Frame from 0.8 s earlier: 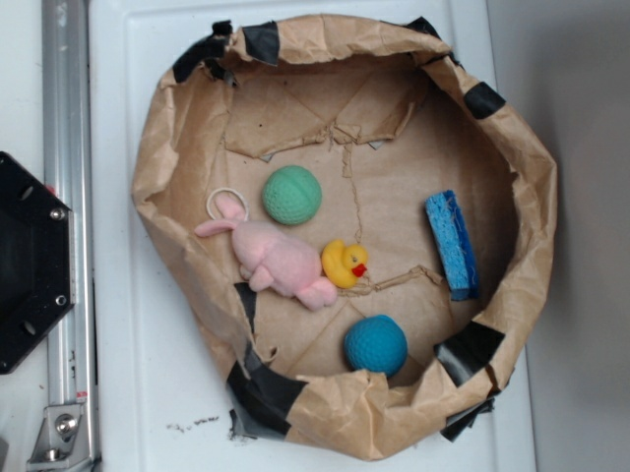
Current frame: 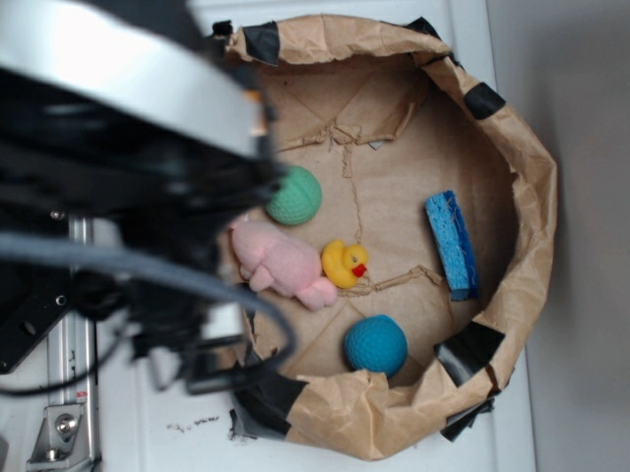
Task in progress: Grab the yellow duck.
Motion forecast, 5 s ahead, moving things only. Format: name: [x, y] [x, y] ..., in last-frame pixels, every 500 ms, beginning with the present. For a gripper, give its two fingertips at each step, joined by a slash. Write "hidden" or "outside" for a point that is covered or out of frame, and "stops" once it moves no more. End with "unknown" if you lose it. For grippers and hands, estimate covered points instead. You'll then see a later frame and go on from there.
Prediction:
pink plush bunny: [274, 256] [274, 256] [274, 256] [274, 256] [275, 260] hidden hidden hidden [266, 219] [273, 230] [285, 243]
green ball: [291, 195] hidden [291, 195] [291, 195] [291, 195] hidden hidden hidden [261, 169] [263, 179] [263, 188]
blue dimpled ball: [375, 346] [375, 346] [375, 346] [375, 346] [374, 345] [365, 343] [350, 339] [347, 339] [375, 368] [376, 377] [373, 359]
black robot gripper: [224, 320]/[224, 167] [302, 281]/[302, 155] [332, 271]/[332, 152] [357, 258]/[358, 145] [363, 271]/[366, 159] [341, 287]/[349, 176] [305, 300]/[321, 191] [287, 296]/[301, 188] [327, 252]/[306, 143] [333, 254]/[298, 145] [335, 260]/[291, 149]

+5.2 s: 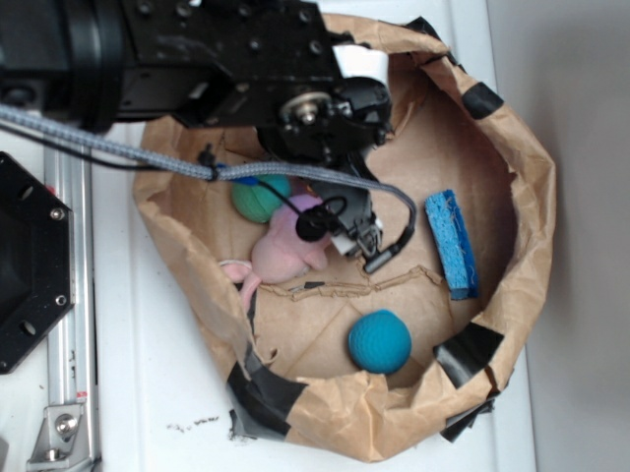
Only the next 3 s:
yellow rubber duck: [318, 177] [318, 173] [319, 168] [327, 171] [338, 180] [341, 181] hidden
black robot gripper: [342, 243]/[297, 138] [349, 236]/[303, 135] [356, 229]/[309, 133] [358, 228]/[313, 136] [349, 207]/[325, 162] [355, 202]/[335, 163] [371, 200]/[352, 160]

